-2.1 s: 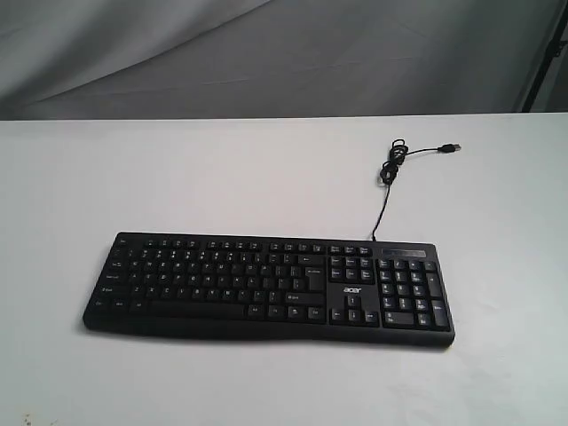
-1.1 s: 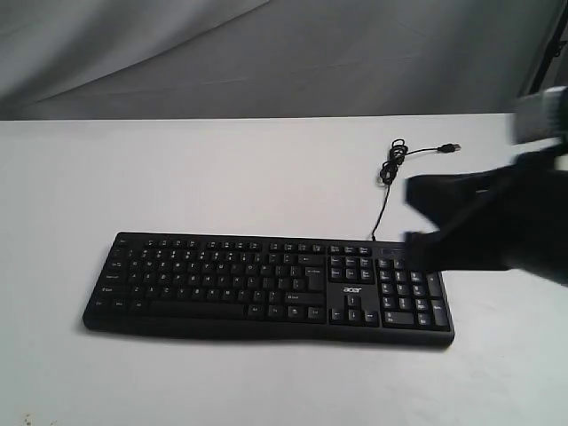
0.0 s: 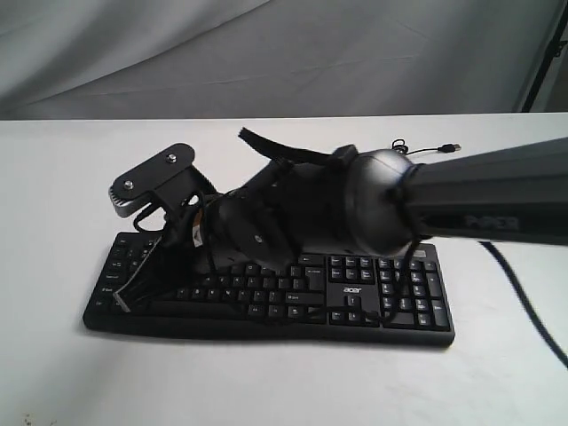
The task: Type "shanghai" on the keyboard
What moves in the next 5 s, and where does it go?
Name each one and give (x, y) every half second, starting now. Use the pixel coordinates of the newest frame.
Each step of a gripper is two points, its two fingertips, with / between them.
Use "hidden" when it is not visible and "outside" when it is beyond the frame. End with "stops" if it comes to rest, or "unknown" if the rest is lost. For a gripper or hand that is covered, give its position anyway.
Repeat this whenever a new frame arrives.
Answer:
robot's right gripper: (168, 258)/(168, 258) (146, 260)/(146, 260) (145, 269)/(145, 269) (144, 271)/(144, 271) (145, 269)/(145, 269) (196, 263)/(196, 263) (199, 269)/(199, 269) (201, 269)/(201, 269) (205, 277)/(205, 277) (183, 255)/(183, 255) (132, 266)/(132, 266)

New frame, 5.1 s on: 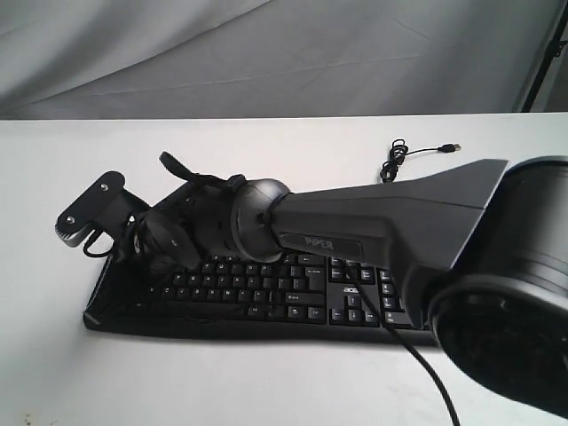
robot's right gripper: (125, 269)/(125, 269) (121, 269)/(121, 269) (127, 277)/(127, 277) (125, 257)/(125, 257) (209, 287)/(209, 287) (208, 292)/(208, 292) (210, 285)/(210, 285) (190, 261)/(190, 261) (186, 269)/(186, 269) (189, 278)/(189, 278) (193, 266)/(193, 266)

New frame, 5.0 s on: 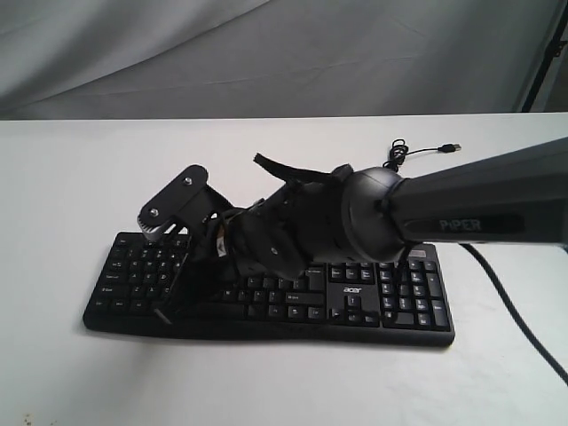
robot's right gripper: (193, 266)/(193, 266) (209, 268)/(209, 268) (201, 276)/(201, 276) (203, 268)/(203, 268) (195, 262)/(195, 262) (131, 264)/(131, 264) (128, 268)/(128, 268) (124, 261)/(124, 261) (225, 255)/(225, 255) (233, 259)/(233, 259) (235, 263)/(235, 263)

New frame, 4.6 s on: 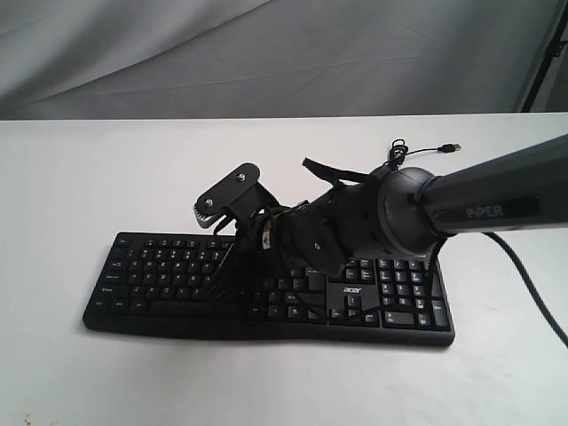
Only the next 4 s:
robot's right gripper: (234, 258)/(234, 258) (235, 263)/(235, 263) (225, 229)/(225, 229) (339, 326)/(339, 326) (424, 269)/(424, 269) outside outside stops

